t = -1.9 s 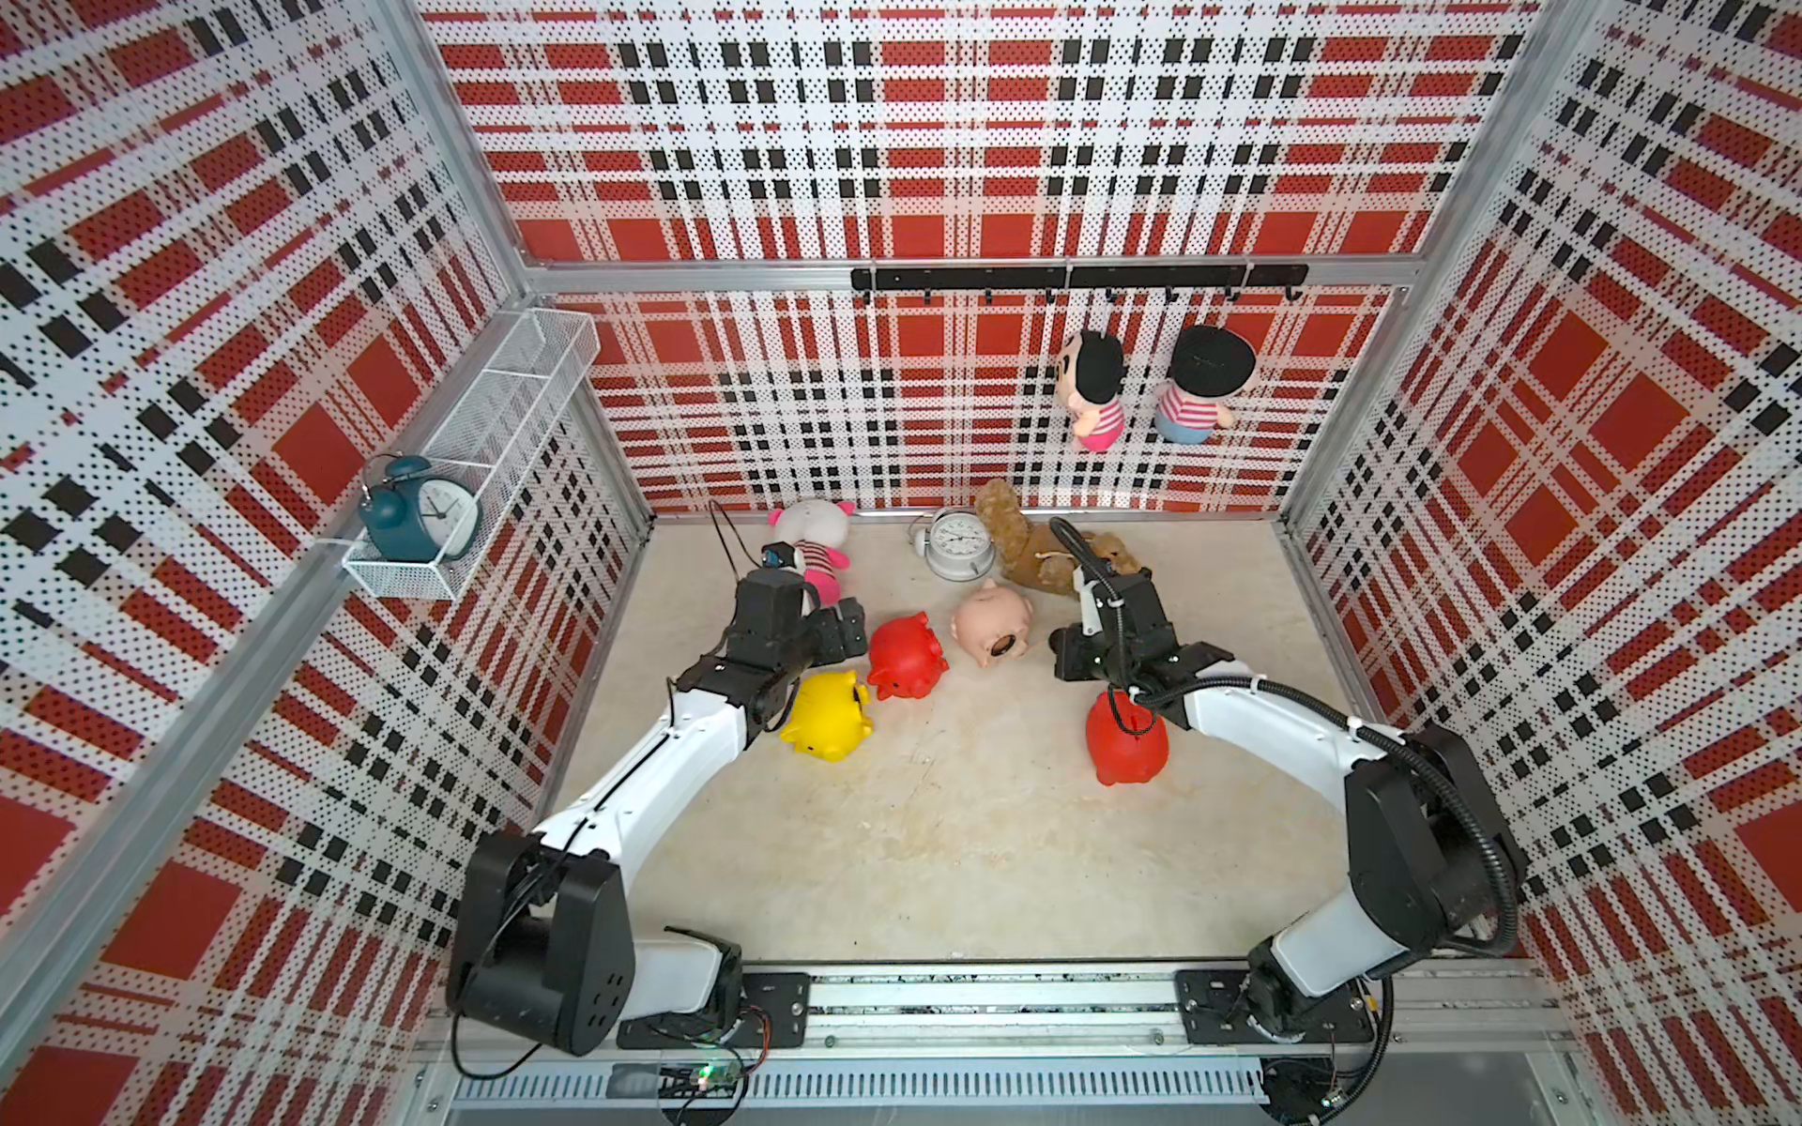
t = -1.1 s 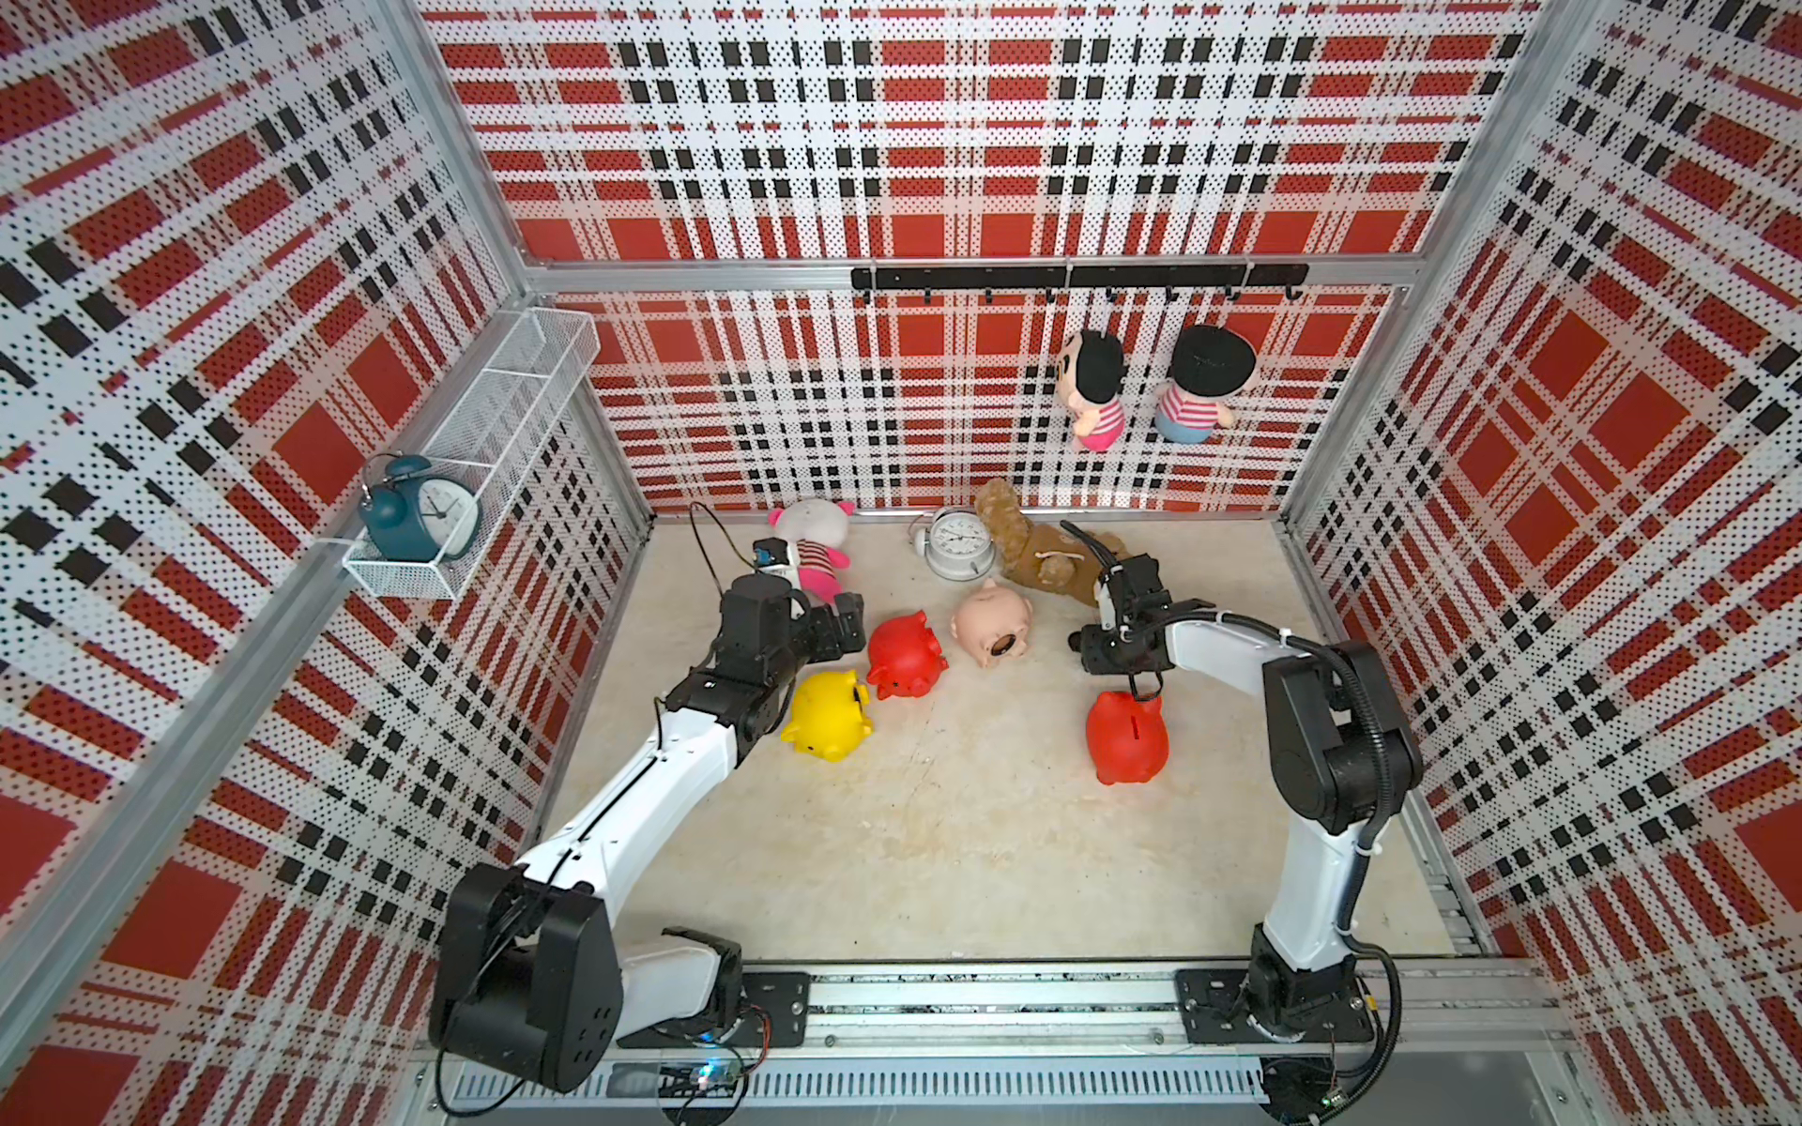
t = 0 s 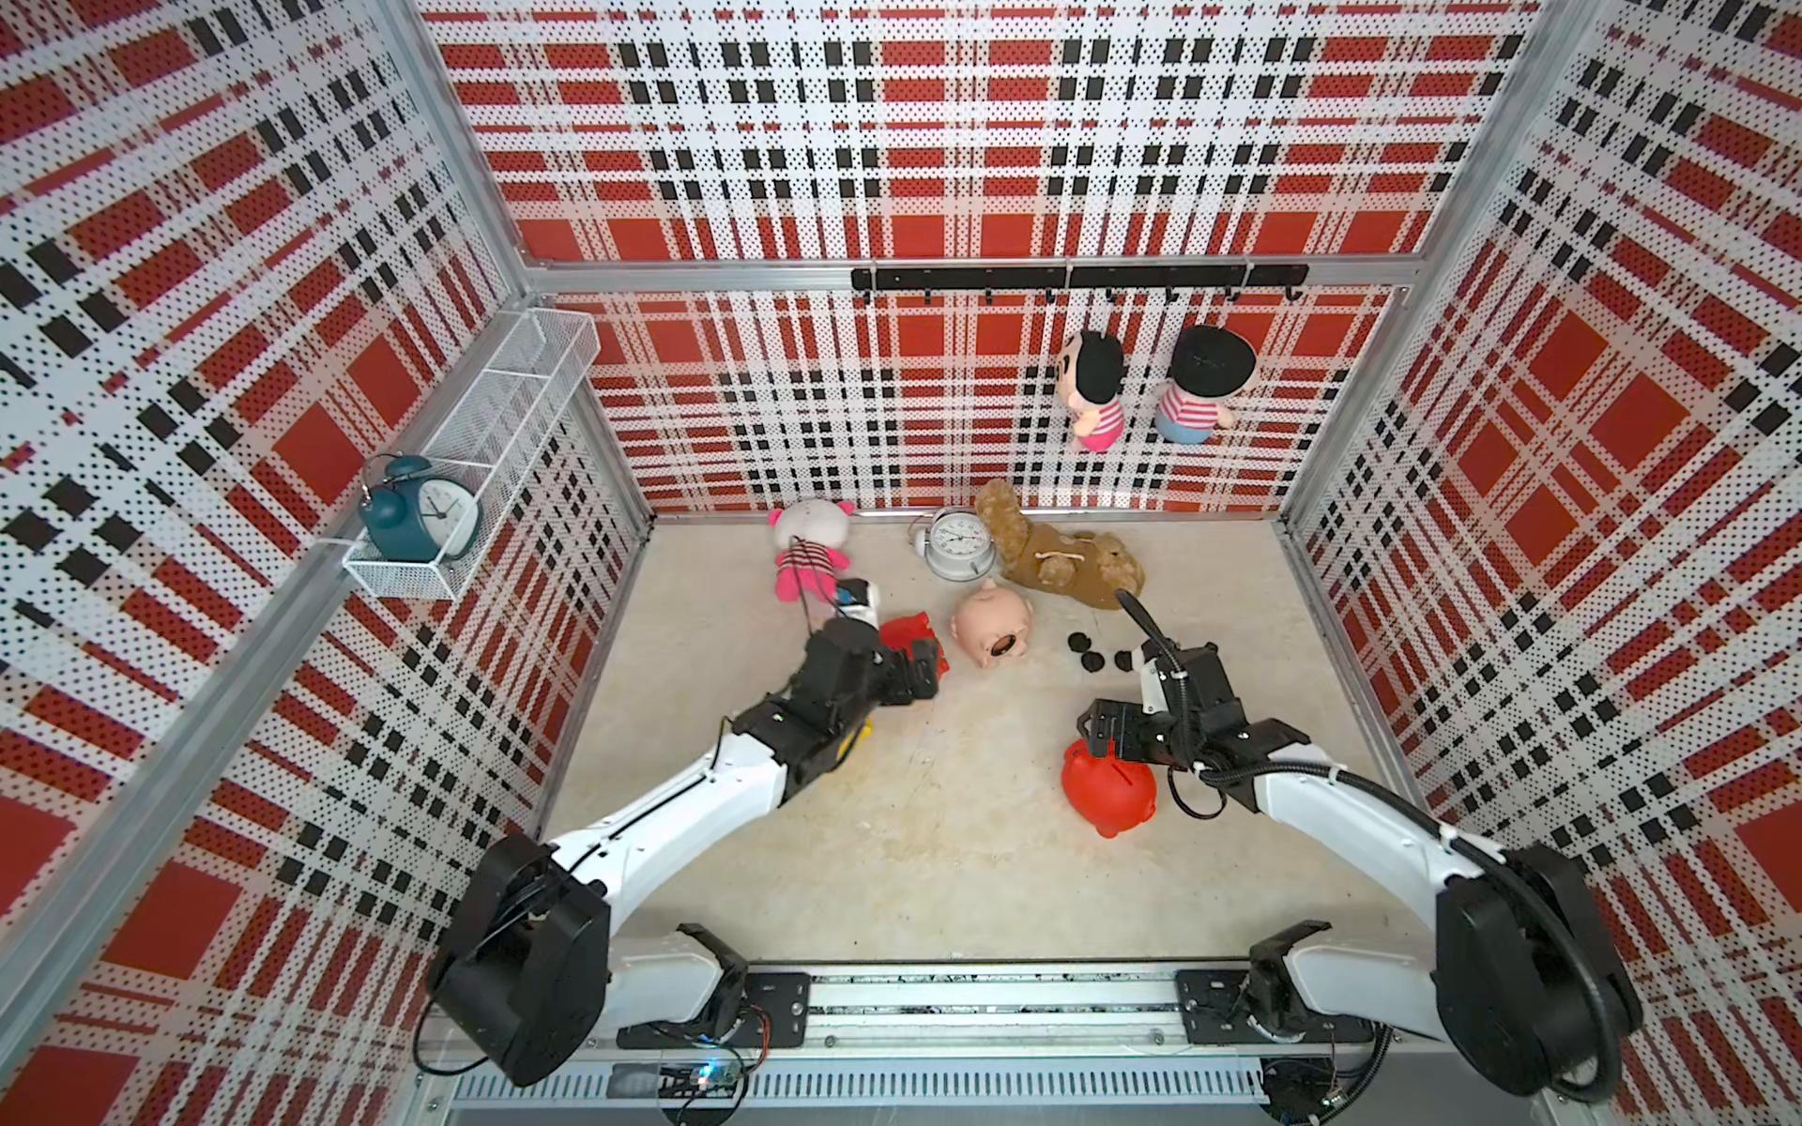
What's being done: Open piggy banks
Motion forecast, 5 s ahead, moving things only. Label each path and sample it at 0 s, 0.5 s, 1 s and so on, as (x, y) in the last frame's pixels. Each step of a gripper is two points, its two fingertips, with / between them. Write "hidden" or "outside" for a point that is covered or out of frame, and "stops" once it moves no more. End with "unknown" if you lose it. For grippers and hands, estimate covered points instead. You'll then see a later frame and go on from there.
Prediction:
red piggy bank: (1109, 785) (1068, 805) (1027, 825) (1004, 819) (993, 795) (987, 774) (984, 755) (981, 737) stops
robot's left gripper: (866, 647)/(932, 643) (954, 711)/(1020, 707) (967, 724)/(1030, 715) (873, 721)/(930, 695) (838, 686)/(890, 657) (875, 716)/(927, 692) (925, 725)/(980, 700) (934, 722)/(978, 691) (931, 733)/(955, 712) (913, 732)/(948, 702) (931, 700)/(970, 671)
robot's right gripper: (1083, 722)/(1145, 730) (1144, 747)/(1220, 754) (1060, 773)/(1129, 777) (1037, 789)/(1104, 778) (999, 859)/(1065, 842) (959, 764)/(1020, 770) (1005, 725)/(1066, 718) (1031, 737)/(1073, 730) (1013, 730)/(1041, 727) (993, 715)/(1019, 709) (993, 714)/(1020, 709)

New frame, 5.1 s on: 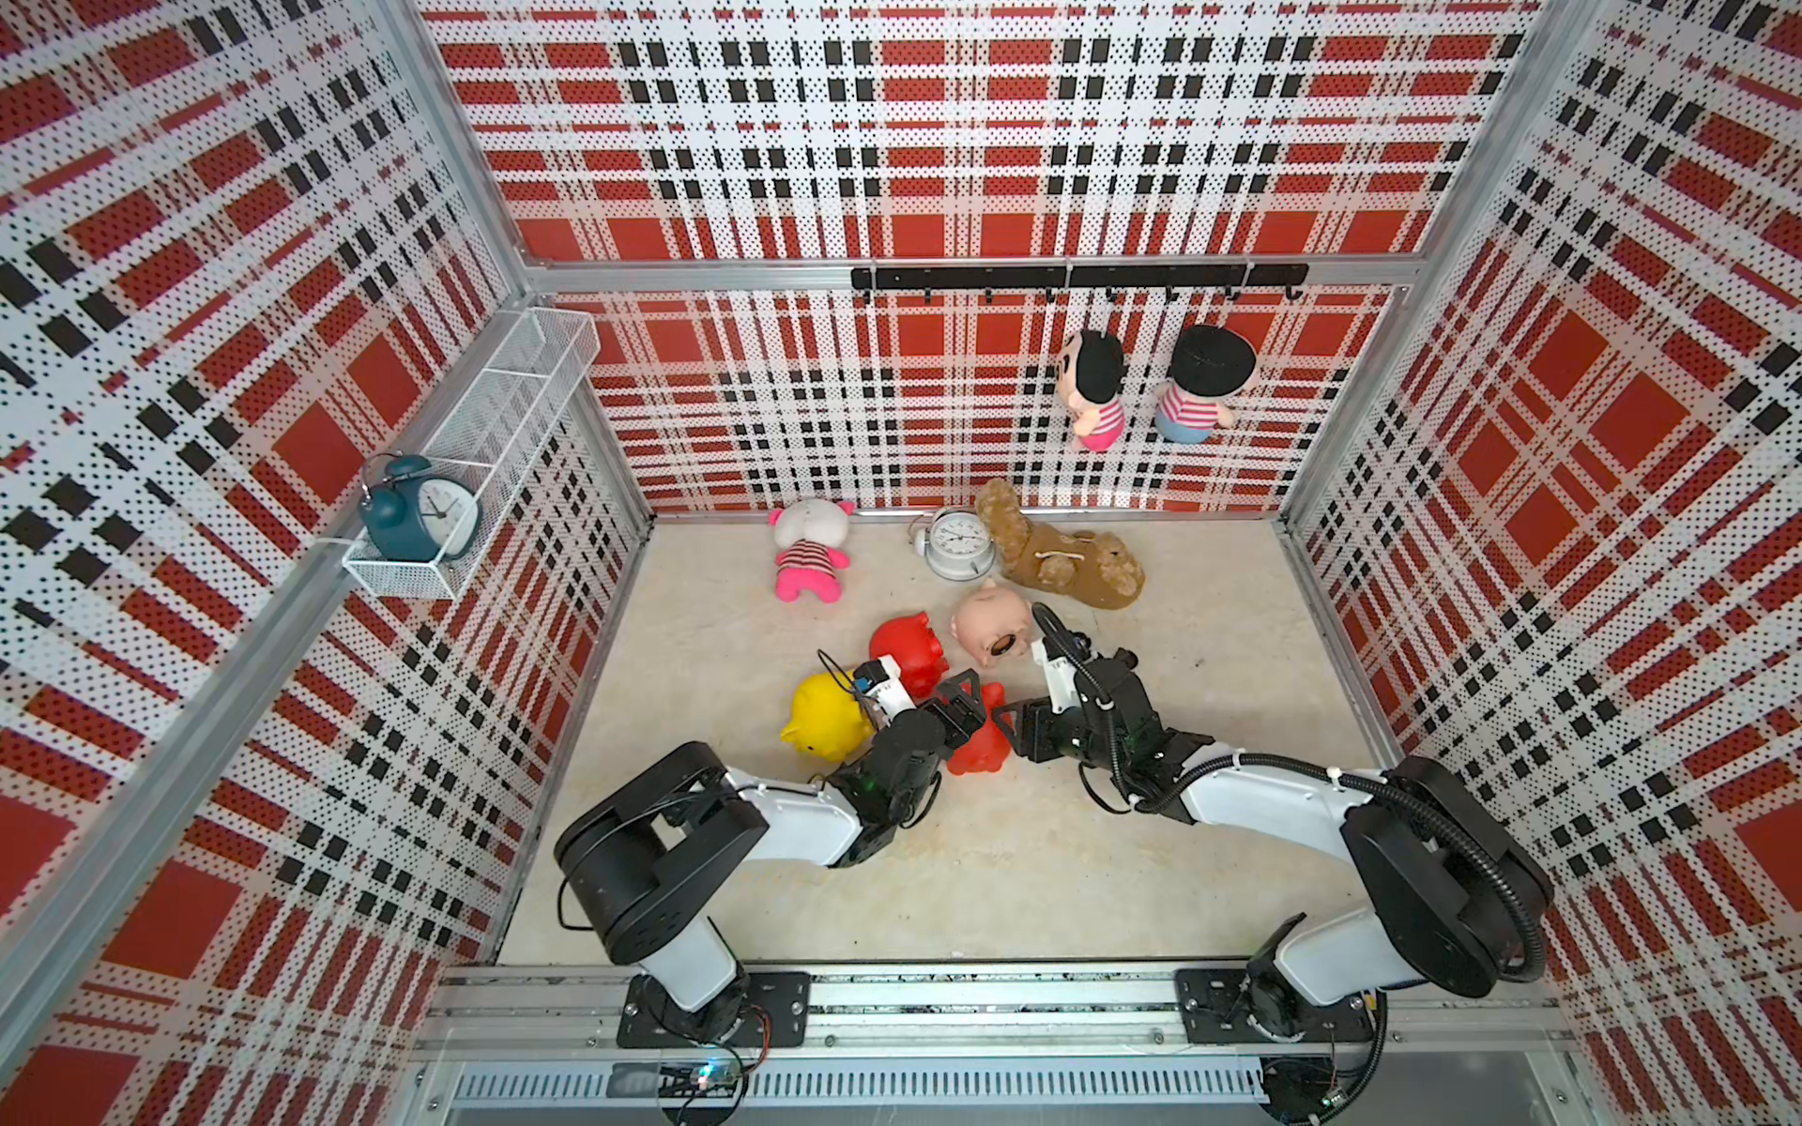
robot's left gripper: (934, 702)/(974, 674) (937, 706)/(958, 689) (919, 718)/(939, 699) (905, 732)/(928, 708) (894, 734)/(925, 704) (882, 686)/(938, 659) (909, 696)/(974, 680) (915, 701)/(983, 692) (899, 711)/(969, 696) (881, 738)/(949, 716) (881, 721)/(945, 693)
robot's right gripper: (995, 713)/(1022, 708) (1001, 710)/(1026, 705) (998, 699)/(1024, 694) (1003, 702)/(1029, 698) (998, 707)/(1024, 703) (996, 703)/(1023, 700) (1005, 710)/(1035, 706) (1012, 711)/(1042, 708) (992, 723)/(1014, 722) (970, 759)/(992, 756) (956, 769)/(975, 765)

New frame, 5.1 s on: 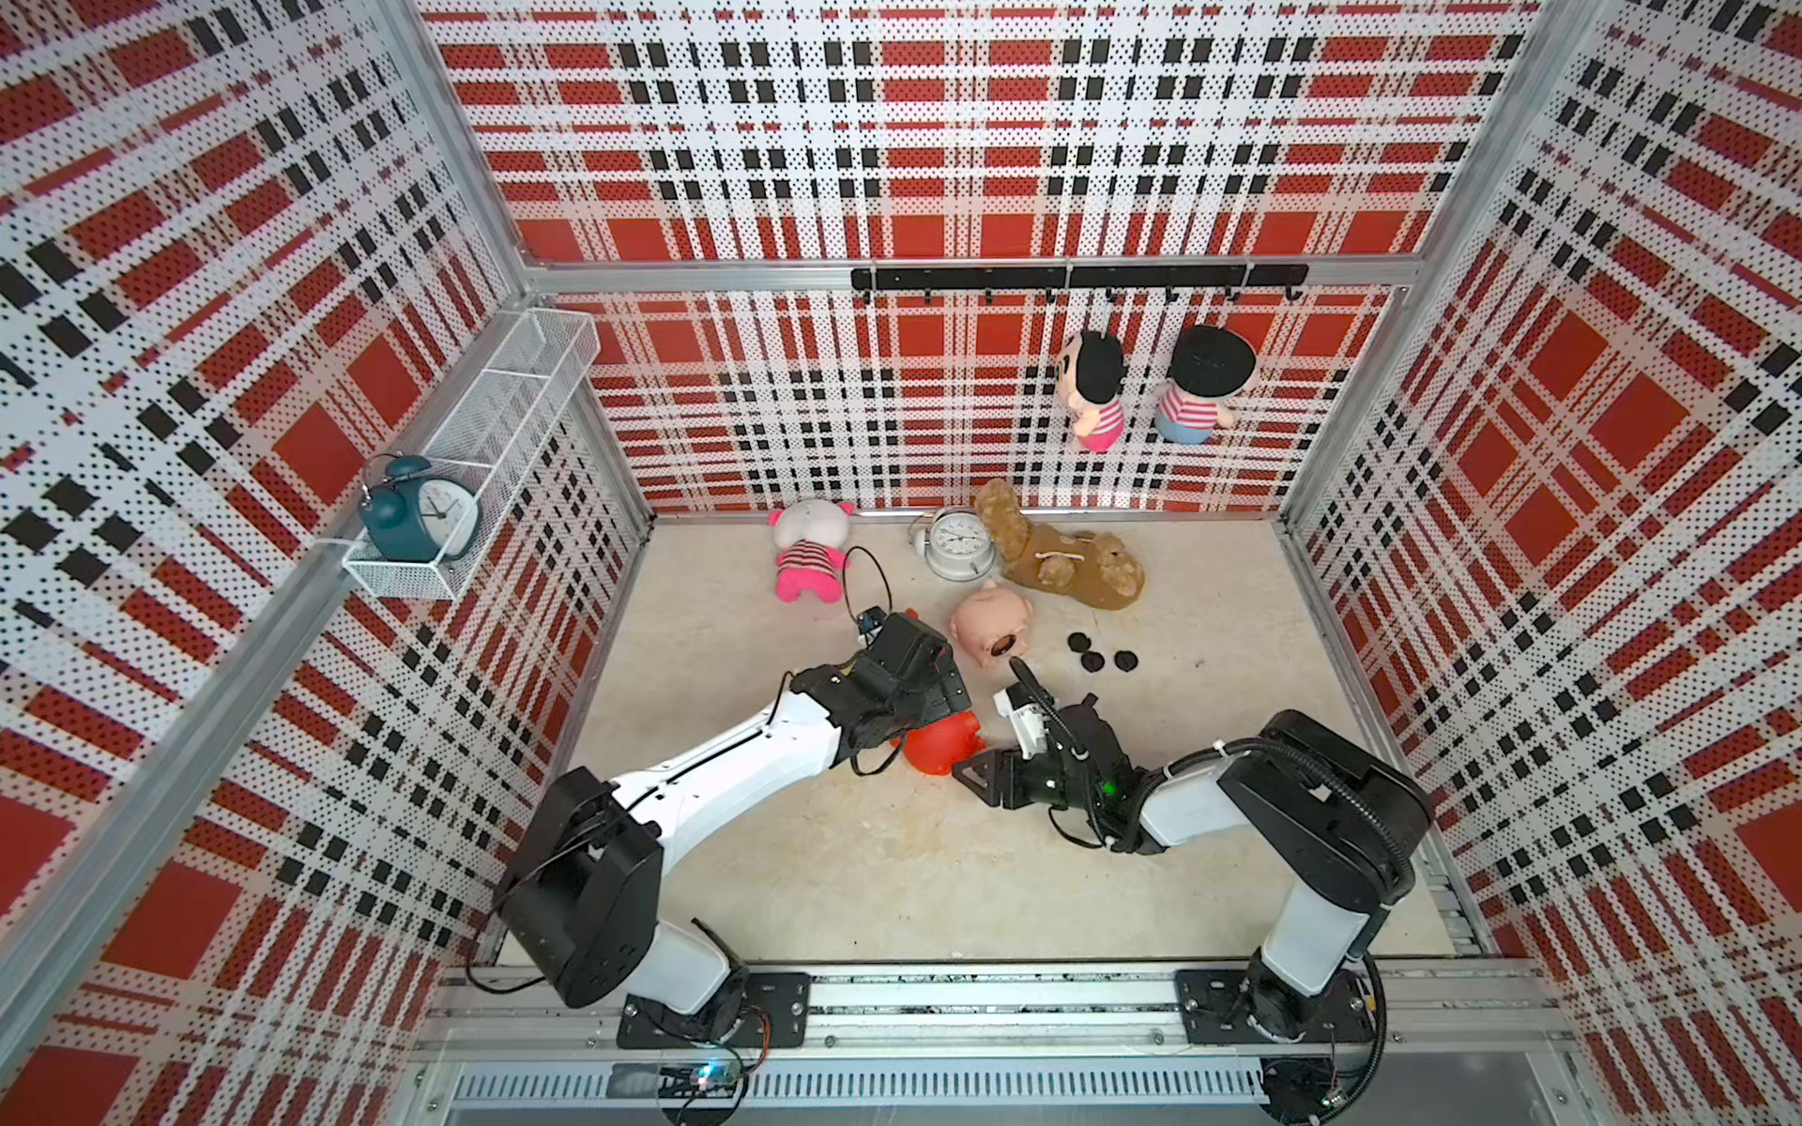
robot's left gripper: (892, 710)/(957, 684) (897, 728)/(963, 706) (898, 721)/(965, 704) (914, 717)/(981, 725) stops
robot's right gripper: (953, 772)/(973, 767) (950, 773)/(969, 769) (957, 779)/(977, 772) (1003, 759)/(1021, 754) (999, 758)/(1007, 758) (983, 741)/(988, 742) (978, 742)/(981, 743) (979, 743)/(979, 743) (977, 748)/(978, 747) (977, 752)/(978, 750) (990, 766)/(991, 765)

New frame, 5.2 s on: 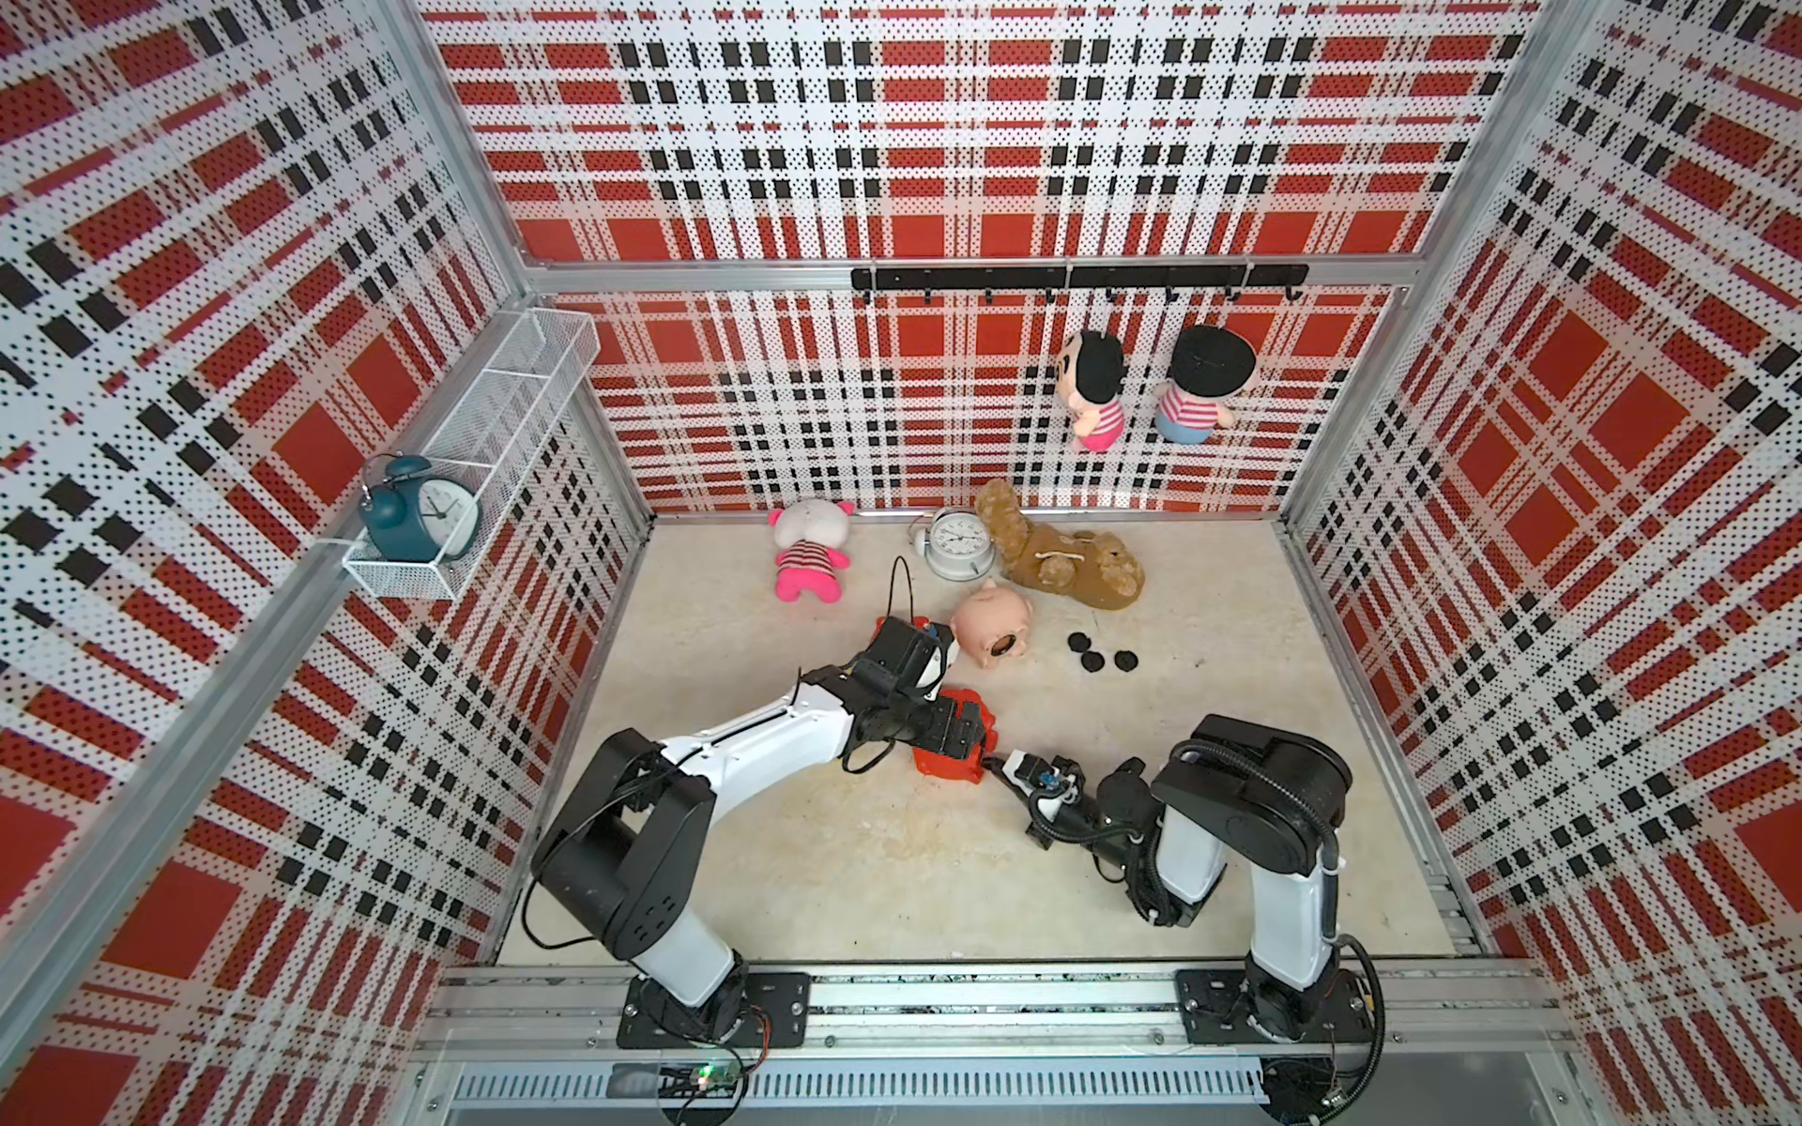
round black plug: (991, 763) (1019, 755) (1037, 735) (1017, 715) hidden hidden hidden (1098, 695) stops
robot's left gripper: (918, 716)/(978, 732) (918, 716)/(981, 731) (917, 720)/(982, 725) (911, 683)/(976, 675) (814, 671)/(870, 642) (793, 680)/(844, 646) (739, 683)/(795, 645) (667, 703)/(735, 665) (658, 697)/(729, 668) (656, 692)/(726, 667) (670, 675)/(741, 657)
robot's right gripper: (993, 773)/(995, 771) (1000, 760)/(1001, 759) (1037, 715)/(1043, 711) (1008, 713)/(1035, 705) (1019, 745)/(1051, 738) (1036, 724)/(1065, 718) (1076, 695)/(1111, 692) (1165, 668)/(1222, 671) (1173, 656)/(1234, 651) stops

